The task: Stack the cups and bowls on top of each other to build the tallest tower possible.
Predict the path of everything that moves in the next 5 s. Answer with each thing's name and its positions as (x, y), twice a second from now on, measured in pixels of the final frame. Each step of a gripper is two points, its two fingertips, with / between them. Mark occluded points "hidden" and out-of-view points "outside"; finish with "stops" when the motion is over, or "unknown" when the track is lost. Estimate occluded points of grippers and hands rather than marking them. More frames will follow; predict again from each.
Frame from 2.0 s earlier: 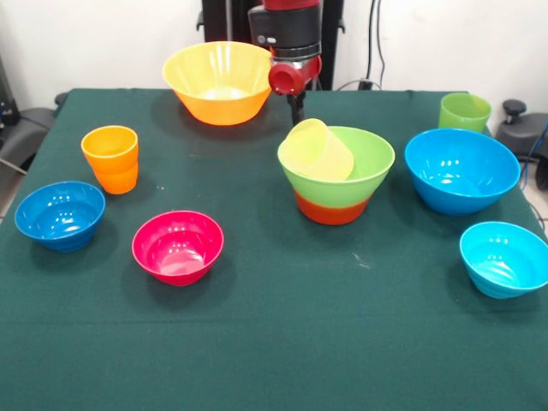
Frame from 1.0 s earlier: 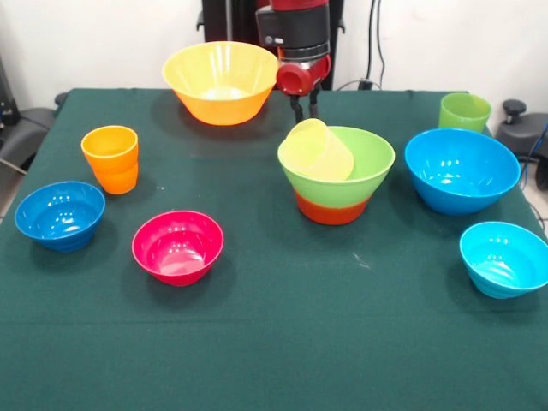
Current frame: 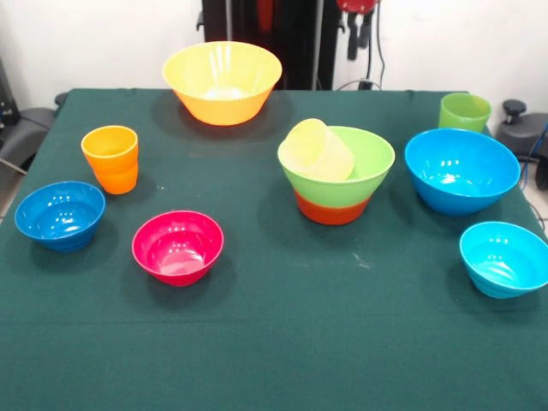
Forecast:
gripper: (361, 47)/(353, 56) (338, 31)/(324, 38) (242, 37)/(228, 45) (245, 41)/(236, 49) (256, 45)/(249, 54) (254, 46)/(246, 55) (270, 46)/(265, 55) (279, 42)/(276, 51) (276, 40)/(270, 48) (273, 47)/(259, 53) (281, 52)/(265, 56)

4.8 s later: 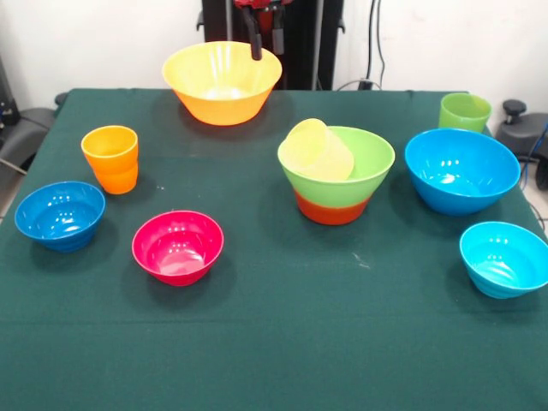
gripper: (278, 52)/(262, 56) (290, 53)/(275, 57) (297, 59)/(282, 63) (291, 60)/(277, 64) (276, 62)/(261, 64) (262, 71)/(249, 72) (253, 73)/(240, 74) (247, 68)/(234, 71) (253, 45)/(244, 50) (257, 12)/(255, 19) (253, 14)/(250, 19)

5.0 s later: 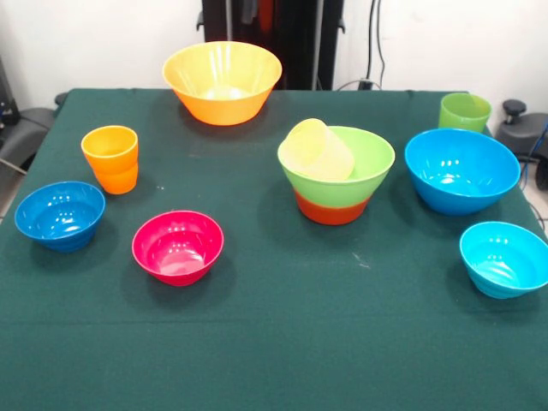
large orange bowl: (222, 82) (222, 82) (222, 82) (222, 82) (222, 82) (222, 82) (222, 82) (222, 82) (222, 82) (229, 76) (238, 70)
gripper: (253, 15)/(249, 20) (246, 29)/(236, 31) (250, 34)/(240, 36) (267, 32)/(264, 39) (270, 41)/(265, 49) (266, 60)/(256, 65) (270, 63)/(259, 68) (281, 62)/(272, 67) (285, 63)/(277, 68) (284, 73)/(275, 77) (299, 91)/(285, 97)

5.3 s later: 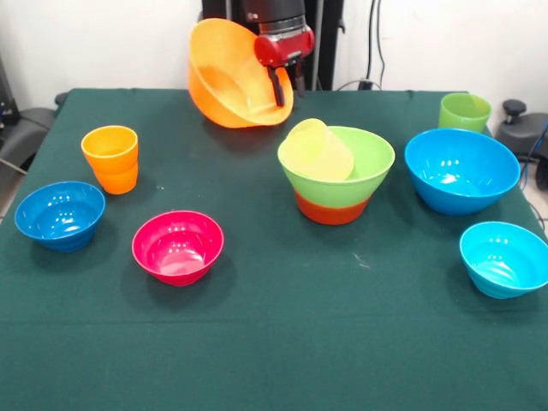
large orange bowl: (239, 75) (243, 72) (244, 70) (241, 73) (224, 91) stops
gripper: (302, 95)/(286, 102) (306, 96)/(291, 103) (309, 96)/(294, 103) (307, 95)/(291, 101) (285, 81)/(268, 84) (276, 76)/(259, 76) (280, 75)/(262, 75) (288, 74)/(271, 74) (286, 71)/(269, 71) (289, 75)/(272, 76) (304, 88)/(287, 91)

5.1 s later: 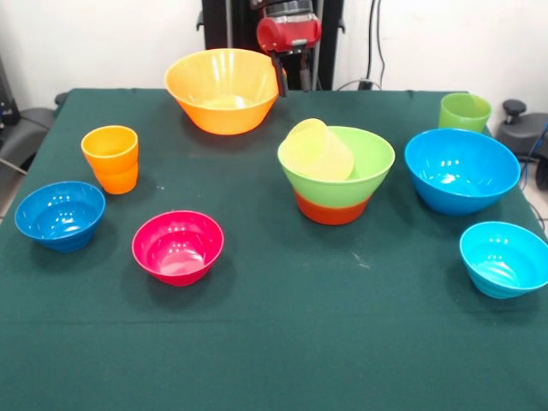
gripper: (308, 90)/(291, 94) (311, 91)/(294, 96) (338, 82)/(322, 88) (406, 14)/(392, 27) outside outside outside outside outside outside outside

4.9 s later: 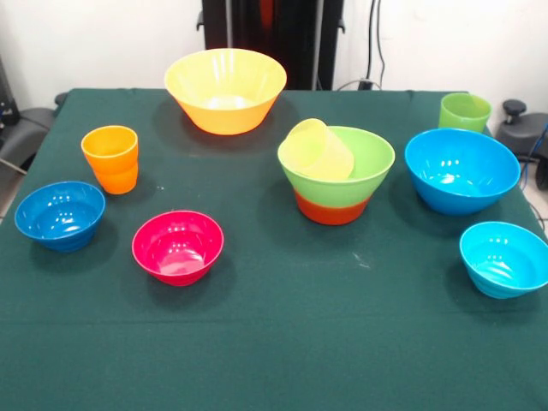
gripper: outside outside outside/(219, 10) (259, 41)/(237, 53) (254, 67)/(233, 79) (259, 72)/(240, 84) (249, 73)/(229, 82) (237, 62)/(216, 68) (223, 64)/(201, 67) (206, 74)/(185, 72) (221, 92)/(203, 88)

